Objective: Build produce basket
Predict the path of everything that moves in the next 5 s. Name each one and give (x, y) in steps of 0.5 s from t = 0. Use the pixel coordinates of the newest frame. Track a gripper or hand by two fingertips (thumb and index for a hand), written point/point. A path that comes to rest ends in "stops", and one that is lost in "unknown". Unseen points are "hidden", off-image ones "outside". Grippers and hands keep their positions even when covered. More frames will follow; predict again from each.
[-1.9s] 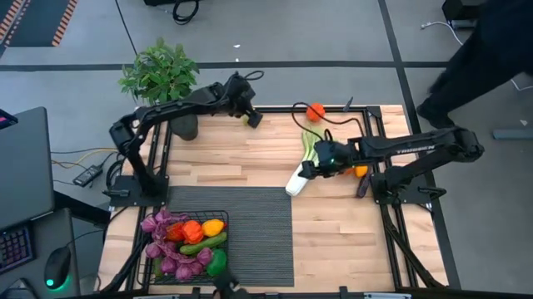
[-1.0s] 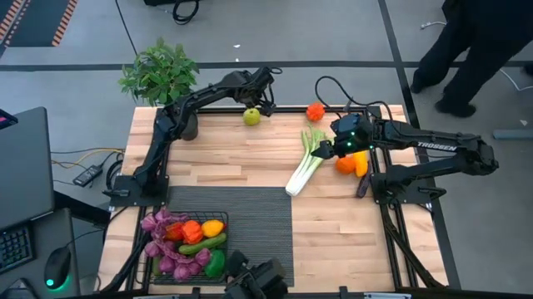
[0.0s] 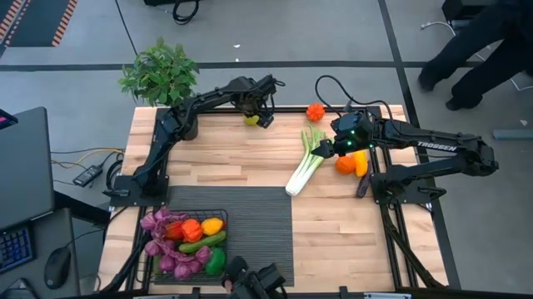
green apple: (252, 117) (252, 117) (252, 117) (252, 117) (256, 120) (261, 123) (263, 125) (264, 124) (266, 124) (269, 128) (270, 129)
black wire basket of vegetables: (186, 246) (187, 243) (187, 239) stops
human hand: (231, 293)/(227, 282) (230, 291)/(227, 276) (230, 289)/(227, 271) (230, 287)/(227, 266) (232, 287)/(231, 266) (233, 287)/(236, 266) (234, 288)/(239, 267) (235, 288)/(239, 268) (237, 288)/(244, 269) (241, 290)/(250, 273) (243, 292)/(251, 277)
robot's left gripper: (248, 113)/(260, 122) (243, 111)/(252, 123) (245, 110)/(254, 123) (247, 109)/(254, 121) (248, 107)/(254, 119) (253, 118)/(252, 128) (254, 115)/(254, 125) (258, 116)/(260, 129) (262, 119)/(263, 131) (268, 121)/(269, 134) (269, 121)/(271, 134)

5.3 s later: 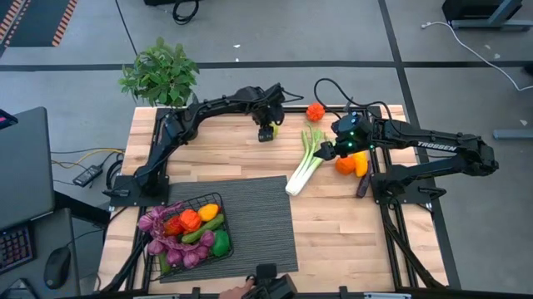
green apple: (270, 130) (262, 127) hidden hidden hidden (196, 208) (199, 211) (205, 215) (212, 219) (216, 225) (218, 231)
human hand: (245, 294)/(252, 280) (242, 297)/(240, 287) outside outside outside outside outside outside outside outside outside
robot's left gripper: (269, 123)/(270, 132) (260, 121)/(262, 130) (244, 122)/(247, 132) (235, 127)/(238, 137) (230, 148)/(236, 158) (206, 187)/(215, 196) (191, 209)/(201, 217) (199, 206)/(211, 216) (199, 180)/(210, 190) (199, 184)/(209, 193) (209, 186)/(215, 195)
robot's right gripper: (314, 155)/(325, 153) (314, 151)/(326, 149) (314, 152)/(326, 149) (312, 148)/(323, 147) (309, 164)/(319, 161) (311, 177)/(319, 170) (309, 168)/(318, 160) (310, 173)/(318, 165) (310, 177)/(319, 168) (306, 196)/(314, 187) (304, 200)/(312, 192)

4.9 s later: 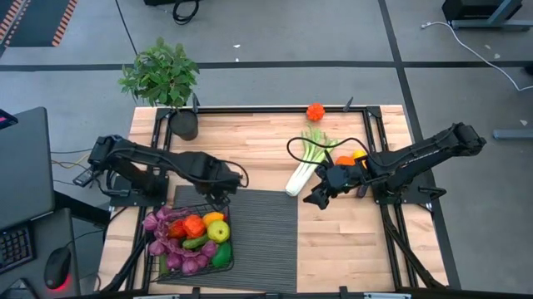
green apple: (218, 231) (218, 231) (218, 231) (223, 228) (225, 229) (224, 236) (225, 243) (228, 243) (232, 241) stops
black wire basket of vegetables: (190, 241) (190, 241) (190, 241) (195, 240) (196, 240) (194, 242) (196, 248) (198, 250) (202, 250) stops
robot's left gripper: (206, 188)/(213, 196) (196, 191)/(200, 203) (200, 203)/(203, 214) (197, 211)/(198, 212) (204, 207)/(204, 207) (204, 213)/(204, 213) (209, 219)/(209, 220) (207, 223)/(207, 223) (207, 220)/(207, 220) (212, 217)/(212, 217) (211, 217)/(211, 217)
robot's right gripper: (304, 200)/(312, 192) (305, 204)/(312, 195) (306, 205)/(313, 196) (305, 204)/(313, 195) (305, 202)/(312, 193) (305, 202)/(312, 193) (304, 201)/(312, 192) (304, 201)/(312, 193) (305, 204)/(313, 195) (304, 220)/(308, 206) (292, 224)/(293, 209)

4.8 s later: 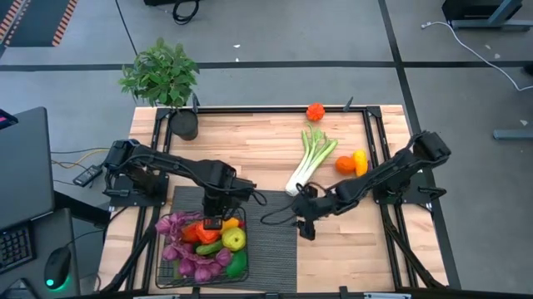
robot's left gripper: (211, 216)/(211, 217) (211, 216)/(211, 217) (210, 218)/(210, 218) (210, 218)/(210, 219) (213, 217)/(213, 217) (209, 217)/(209, 217) (211, 213)/(210, 213) (215, 212)/(215, 213) (218, 209)/(218, 213) (210, 205)/(210, 214) (231, 193)/(230, 203)
robot's right gripper: (292, 224)/(294, 210) (289, 228)/(290, 214) (285, 225)/(284, 210) (283, 220)/(283, 205) (286, 222)/(287, 207) (291, 222)/(293, 208) (291, 222)/(292, 208) (291, 222)/(293, 209) (292, 225)/(294, 212) (296, 229)/(298, 216) (305, 211)/(309, 197)

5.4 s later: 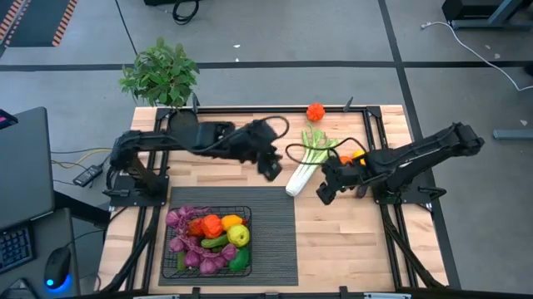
orange: (345, 164) (345, 164) (345, 164) (345, 164) (344, 165) (322, 169) (286, 175) (255, 192) (232, 215) (231, 228) (223, 236)
robot's left gripper: (276, 151)/(281, 158) (289, 145)/(296, 152) (287, 141)/(294, 149) (286, 141)/(292, 150) (281, 131)/(287, 138) (266, 120)/(271, 126) (248, 134)/(253, 141) (242, 138)/(246, 147) (232, 162)/(234, 172) stops
robot's right gripper: (317, 191)/(326, 183) (333, 175)/(346, 174) (341, 169)/(357, 167) (339, 167)/(357, 159) (339, 174)/(355, 164) (327, 174)/(339, 165) (285, 182)/(291, 171) (240, 205)/(245, 190) (225, 228)/(232, 213) (226, 241)/(234, 221) (228, 244)/(234, 224)

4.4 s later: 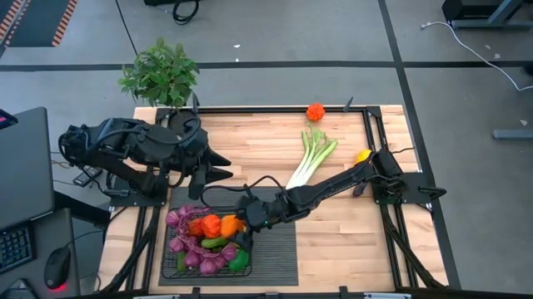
orange: (232, 227) (224, 234) (216, 242) stops
robot's left gripper: (231, 165)/(233, 175) (231, 163)/(233, 172) (231, 158)/(235, 167) (245, 170)/(249, 177) (256, 157)/(263, 163) (265, 161)/(271, 168) (269, 155)/(274, 163) (270, 143)/(276, 150) (270, 143)/(277, 149) (270, 156)/(275, 165) (268, 156)/(273, 165)
robot's right gripper: (226, 239)/(234, 220) (228, 244)/(234, 224) (234, 239)/(240, 219) (245, 210)/(251, 190) (274, 193)/(277, 171) (289, 177)/(295, 158) (316, 166)/(328, 150) (338, 165)/(356, 157) (348, 164)/(365, 157) (355, 156)/(374, 153) (356, 158)/(373, 162)

